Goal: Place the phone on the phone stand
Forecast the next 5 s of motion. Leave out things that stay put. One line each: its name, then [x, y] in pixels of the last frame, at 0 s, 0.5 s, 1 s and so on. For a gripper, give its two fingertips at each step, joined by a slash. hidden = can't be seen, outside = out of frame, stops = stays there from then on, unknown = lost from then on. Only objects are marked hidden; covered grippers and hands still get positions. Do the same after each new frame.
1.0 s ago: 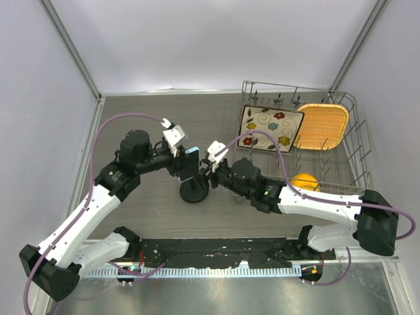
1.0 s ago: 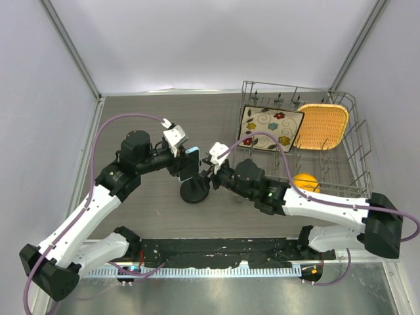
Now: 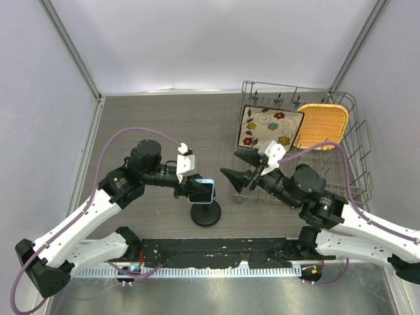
phone in light blue case: [201, 191] [210, 204] [216, 208] [218, 207] [219, 206] [221, 205] [220, 207] stops
black round-base phone stand: [205, 211] [212, 218] [217, 219] [218, 218] stops
robot's left gripper: [209, 187]/[209, 190] [222, 207]/[222, 210] [224, 205]/[224, 209] [228, 202]/[228, 206] [226, 201]/[227, 204] [229, 200]/[230, 204] [224, 194]/[228, 213] [221, 191]/[226, 215] [204, 183]/[212, 209] [118, 148]/[140, 154] [85, 149]/[107, 149]
robot's right gripper: [221, 168]/[234, 152] [230, 167]/[243, 152] [232, 169]/[245, 154] [235, 168]/[248, 154] [234, 169]/[247, 155] [234, 170]/[247, 156] [234, 170]/[247, 156] [234, 170]/[247, 156] [233, 169]/[247, 156] [268, 143]/[287, 140] [328, 130]/[346, 136]

